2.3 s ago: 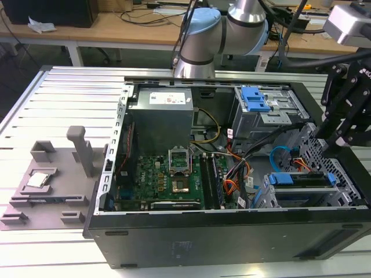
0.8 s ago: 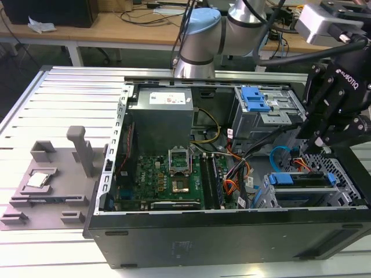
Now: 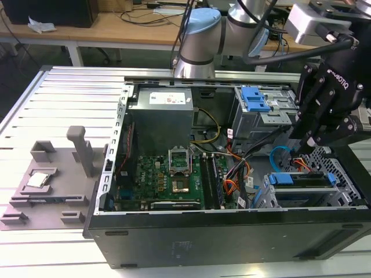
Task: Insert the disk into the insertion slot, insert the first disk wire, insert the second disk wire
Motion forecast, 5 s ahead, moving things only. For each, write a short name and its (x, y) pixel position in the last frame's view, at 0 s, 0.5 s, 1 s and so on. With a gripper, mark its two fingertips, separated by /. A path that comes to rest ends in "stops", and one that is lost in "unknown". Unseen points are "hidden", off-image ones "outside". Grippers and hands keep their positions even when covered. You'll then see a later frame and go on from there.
gripper: (294, 137)/(300, 150) (290, 134)/(296, 147) (287, 133)/(294, 146) (285, 137)/(293, 150) (287, 143)/(296, 155) (286, 146)/(294, 158) (289, 150)/(291, 154) (289, 150)/(291, 153) (294, 153)/(296, 156) (299, 160)/(301, 163) (299, 161)/(302, 164)

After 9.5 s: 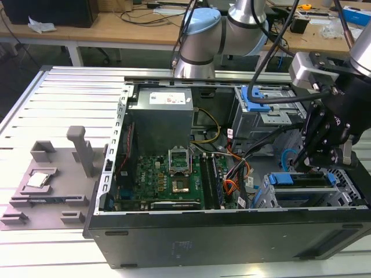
gripper: (298, 164)/(299, 167) (299, 166)/(300, 169) (301, 167)/(302, 170) (301, 168)/(302, 171) (300, 169)/(301, 172) (300, 170)/(301, 173) (299, 169)/(301, 176) (300, 167)/(302, 174) (305, 160)/(308, 167) (307, 156)/(311, 163) (313, 154)/(313, 154)

